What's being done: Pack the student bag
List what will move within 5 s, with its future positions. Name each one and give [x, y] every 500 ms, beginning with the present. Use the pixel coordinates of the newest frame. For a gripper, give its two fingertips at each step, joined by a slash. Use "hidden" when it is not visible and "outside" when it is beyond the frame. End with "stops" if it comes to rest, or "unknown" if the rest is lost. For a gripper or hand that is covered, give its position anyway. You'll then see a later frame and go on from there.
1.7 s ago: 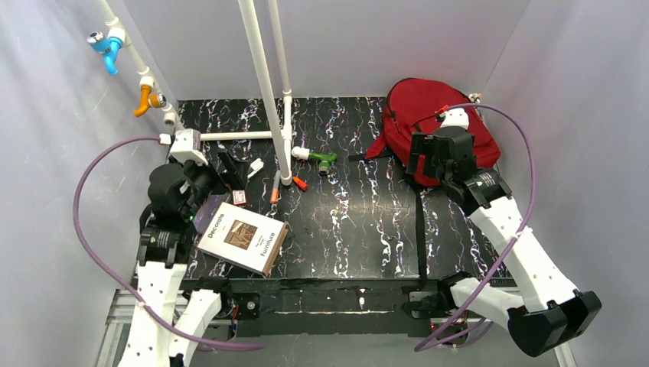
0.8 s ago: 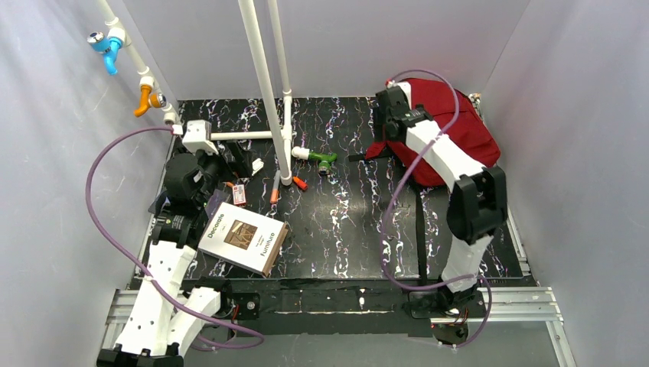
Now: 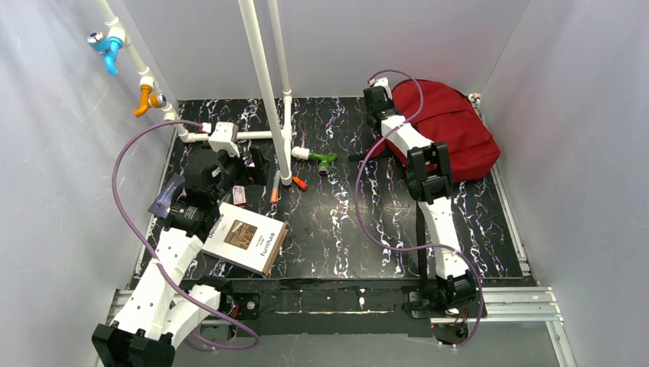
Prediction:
red backpack: [441, 131] [431, 162] [421, 194] [419, 201] [419, 201] [415, 203] [411, 206] [403, 207] [395, 207] stops
left gripper: [266, 161]/[261, 183] [296, 186]/[290, 200] [326, 211]/[320, 217] [371, 218]/[360, 230] [419, 217]/[401, 241] [413, 219]/[398, 240] [397, 222]/[387, 237] [392, 224]/[383, 236] [391, 225]/[381, 236] [389, 227]/[380, 236] [386, 229]/[378, 237]
right gripper: [370, 121]/[381, 123] [374, 169]/[388, 175] [378, 218]/[394, 227] [402, 227]/[416, 239] [434, 224]/[445, 241] [424, 228]/[437, 245] [407, 234]/[422, 249] [401, 229]/[417, 243] [399, 220]/[414, 233] [397, 218]/[412, 229] [395, 224]/[411, 234]

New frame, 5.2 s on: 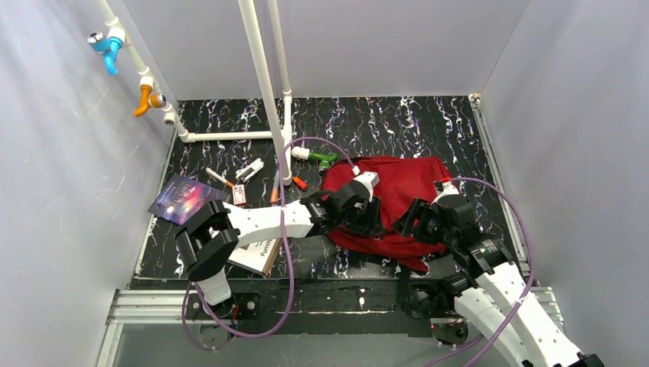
left gripper: [385, 230]/[377, 237] [381, 235]/[374, 240] [380, 235]/[372, 241] [379, 235]/[372, 240] [379, 235]/[372, 240] [379, 235]/[372, 240] [383, 234]/[376, 240] [381, 235]/[374, 240] [384, 237]/[376, 242] [373, 231]/[366, 238] [366, 229]/[358, 237]
right gripper: [394, 226]/[411, 236] [390, 233]/[404, 242] [381, 231]/[395, 240] [378, 228]/[391, 236] [378, 226]/[391, 234] [377, 227]/[391, 234] [384, 230]/[393, 236] [386, 233]/[393, 237] [386, 233]/[393, 237] [389, 235]/[402, 243] [388, 233]/[404, 245]

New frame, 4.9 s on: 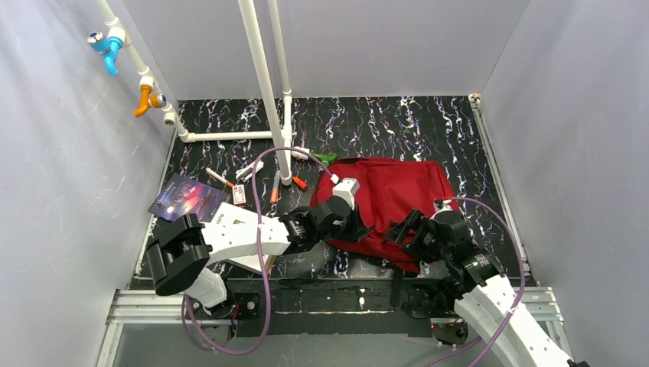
red backpack: [385, 208] [382, 210] [389, 209] [392, 208] [395, 207] [398, 203] [400, 197] [402, 192] [401, 192] [399, 192] [391, 192]
left gripper: [371, 231]/[363, 238] [346, 221]/[339, 234] [368, 220]/[363, 231] [378, 220]/[372, 231] [386, 221]/[379, 231] [388, 221]/[382, 231] [370, 222]/[364, 229] [361, 227]/[355, 233] [385, 244]/[377, 253] [383, 246]/[377, 253] [375, 242]/[369, 249]
right gripper: [385, 235]/[402, 246] [399, 227]/[410, 240] [415, 204]/[430, 210] [404, 219]/[419, 233] [390, 236]/[404, 259] [390, 235]/[398, 251] [411, 223]/[418, 233] [430, 213]/[435, 218] [428, 213]/[433, 218] [425, 213]/[431, 218] [420, 210]/[426, 215]

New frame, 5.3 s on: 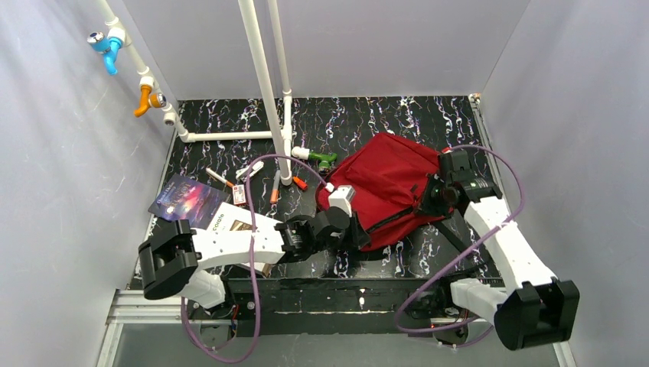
red backpack: [386, 192] [385, 199] [385, 201] [387, 200] [389, 198] [394, 203] [401, 206] [402, 206] [396, 208] [399, 205] [396, 202]
left gripper: [370, 239]/[364, 246] [392, 250]/[385, 255] [397, 251]/[390, 255] [375, 247]/[368, 252] [351, 242]/[345, 248] [357, 240]/[351, 245] [375, 241]/[368, 246] [374, 239]/[367, 243] [347, 225]/[342, 229] [347, 203]/[342, 213] [344, 185]/[340, 208]
right gripper: [417, 208]/[424, 213] [410, 204]/[428, 211] [392, 226]/[401, 242] [397, 221]/[407, 234] [404, 214]/[416, 223] [414, 200]/[428, 207] [397, 212]/[417, 224] [389, 216]/[404, 226] [389, 218]/[400, 224] [389, 206]/[400, 213] [384, 182]/[395, 191]

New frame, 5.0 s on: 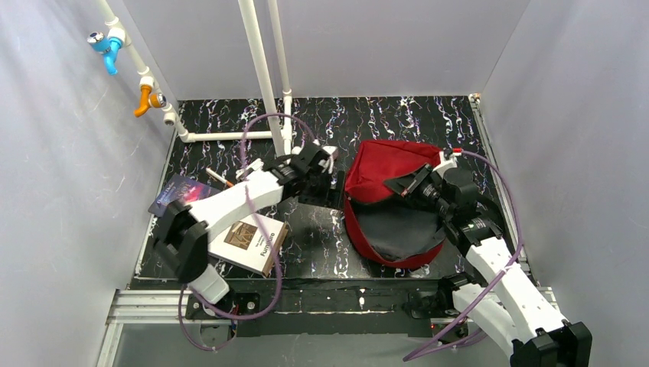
red backpack: [396, 203] [390, 170] [387, 162] stops
white Decorate Furniture book: [243, 238] [243, 238] [243, 238] [243, 238] [243, 238] [245, 238] [250, 239] [267, 233] [289, 222] [289, 218] [290, 216]
left gripper: [345, 185]/[341, 208] [293, 209]/[295, 234] [271, 209]/[278, 234] [262, 211]/[271, 237] [248, 216]/[261, 241] [233, 212]/[256, 239] [238, 209]/[262, 237] [258, 218]/[269, 239] [287, 232]/[276, 246] [291, 224]/[280, 243] [290, 220]/[281, 242]
right gripper: [384, 182]/[396, 192] [373, 129]/[383, 139] [375, 158]/[386, 169] [351, 183]/[364, 193] [297, 216]/[311, 223] [281, 230]/[293, 239] [287, 233]/[297, 244] [301, 230]/[310, 240] [319, 221]/[329, 229] stops

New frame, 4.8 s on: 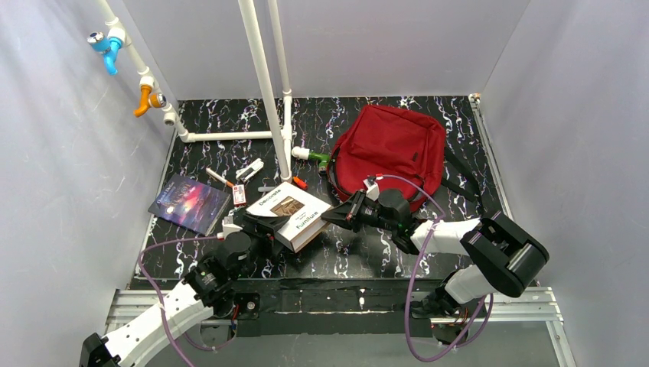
white Decorate Furniture book: [289, 215] [292, 217] [319, 219] [336, 203] [349, 200] [359, 205] [404, 179] [443, 177] [457, 184] [463, 191] [460, 193]
left gripper: [290, 218]/[281, 240] [290, 225]/[281, 244] [311, 230]/[301, 240] [323, 218]/[314, 227] [331, 216]/[322, 224] [338, 219]/[329, 226] [337, 218]/[328, 225] [358, 222]/[344, 239] [380, 221]/[366, 239] [400, 217]/[388, 231] [404, 202]/[396, 209]
right gripper: [320, 215]/[330, 224] [321, 221]/[332, 231] [346, 235]/[357, 241] [347, 232]/[357, 239] [351, 232]/[361, 239] [357, 233]/[367, 241] [388, 204]/[400, 220] [423, 202]/[434, 220] [436, 209]/[446, 227] [439, 215]/[451, 234] [437, 218]/[449, 237]

